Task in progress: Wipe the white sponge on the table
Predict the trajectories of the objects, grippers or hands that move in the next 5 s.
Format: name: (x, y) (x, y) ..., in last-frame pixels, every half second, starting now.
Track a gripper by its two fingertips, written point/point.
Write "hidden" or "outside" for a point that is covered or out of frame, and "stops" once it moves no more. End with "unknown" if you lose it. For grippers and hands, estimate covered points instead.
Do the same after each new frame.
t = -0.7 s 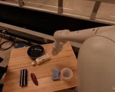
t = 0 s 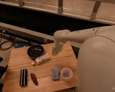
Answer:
robot's right gripper: (53, 55)/(55, 55) (53, 55)/(55, 55) (54, 55)/(55, 55) (53, 55)/(54, 56) (51, 57)/(54, 58) (49, 58)/(54, 59) (48, 59)/(53, 59) (48, 60)/(53, 60) (47, 60)/(53, 60) (47, 61)/(52, 61) (46, 61)/(51, 61)

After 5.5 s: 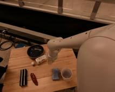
blue-gray sponge: (56, 74) (56, 74) (56, 74) (56, 74) (56, 74) (56, 74) (56, 74) (55, 74) (55, 75) (55, 74) (55, 71)
robot's right gripper: (49, 63)/(51, 63) (47, 69)/(55, 70) (49, 69)/(59, 70) (52, 69)/(62, 71) (51, 69)/(62, 70) (50, 71)/(61, 72) (50, 73)/(60, 73) (49, 72)/(59, 72) (52, 72)/(56, 72) (54, 72)/(55, 72) (54, 69)/(54, 69)

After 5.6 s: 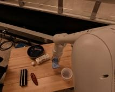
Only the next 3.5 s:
blue-gray sponge: (56, 63) (56, 65) (58, 65) (59, 63) (58, 64) (56, 65) (54, 67) (53, 68)
robot's right gripper: (55, 60)/(56, 61) (56, 62)/(56, 62) (57, 63)/(58, 63) (59, 61)/(60, 61) (58, 60)/(58, 60) (52, 63)/(53, 64) (52, 67)/(55, 67) (51, 65)/(53, 65)

